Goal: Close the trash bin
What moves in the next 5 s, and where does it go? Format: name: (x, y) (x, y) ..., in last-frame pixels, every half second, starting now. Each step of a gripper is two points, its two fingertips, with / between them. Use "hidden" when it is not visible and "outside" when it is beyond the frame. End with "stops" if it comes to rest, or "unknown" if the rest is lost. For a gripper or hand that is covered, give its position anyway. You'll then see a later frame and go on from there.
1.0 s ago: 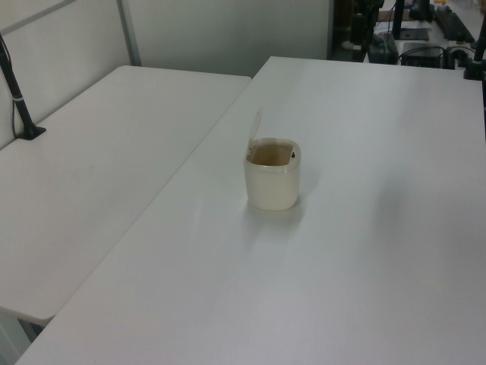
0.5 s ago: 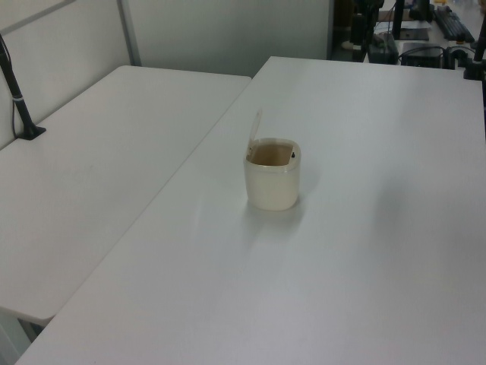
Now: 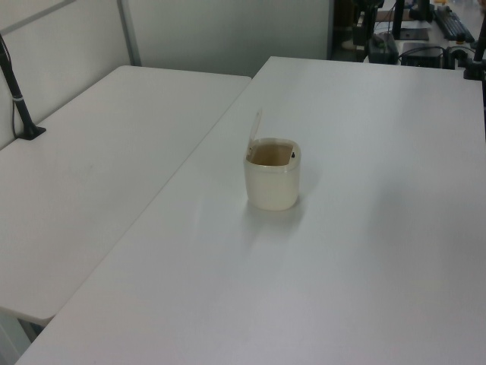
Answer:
cream trash bin lid: (254, 132) (254, 132) (254, 132) (255, 133) (267, 143) (270, 151) stops
gripper: (363, 56)/(360, 59) (329, 68)/(329, 68) (261, 84)/(261, 84) (251, 110)/(251, 111) (276, 132)/(276, 132) (286, 149)/(286, 149) (286, 151)/(286, 151) (303, 115)/(303, 116) (345, 66)/(344, 69) (358, 52)/(351, 64) (360, 47)/(350, 63)

